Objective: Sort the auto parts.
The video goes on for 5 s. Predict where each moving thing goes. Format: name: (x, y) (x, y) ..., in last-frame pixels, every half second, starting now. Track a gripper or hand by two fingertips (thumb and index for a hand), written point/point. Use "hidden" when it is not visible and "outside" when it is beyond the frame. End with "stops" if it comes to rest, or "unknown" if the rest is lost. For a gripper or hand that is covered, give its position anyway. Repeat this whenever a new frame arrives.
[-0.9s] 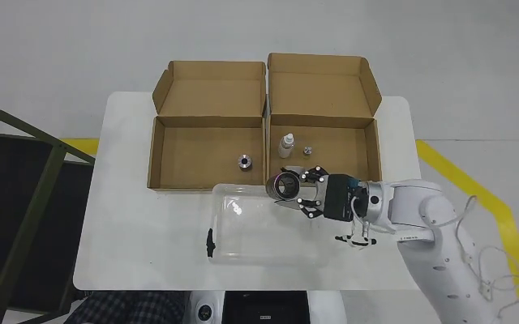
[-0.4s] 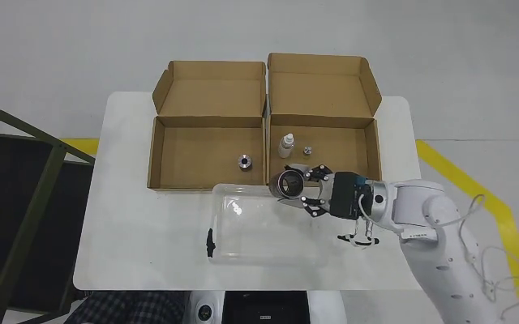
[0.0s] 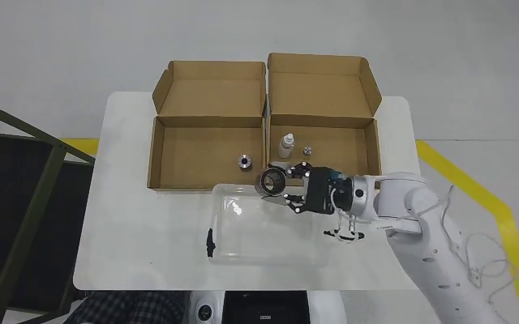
dark metal cylindrical sleeve: (270, 182) (243, 169) (238, 152) (237, 141) (241, 143) stops
human hand: outside outside outside (106, 289)/(67, 298) (110, 285)/(74, 294) (110, 286)/(75, 297) (85, 301)/(43, 320) outside outside outside outside
robot's right gripper: (263, 198)/(268, 168) (235, 185)/(242, 158) (226, 163)/(235, 141) (228, 147)/(239, 129) (231, 146)/(242, 129) (230, 152)/(245, 129) (220, 156)/(241, 118) (231, 183)/(258, 129) (279, 191)/(313, 142) (336, 195)/(378, 158) (364, 201)/(411, 169)

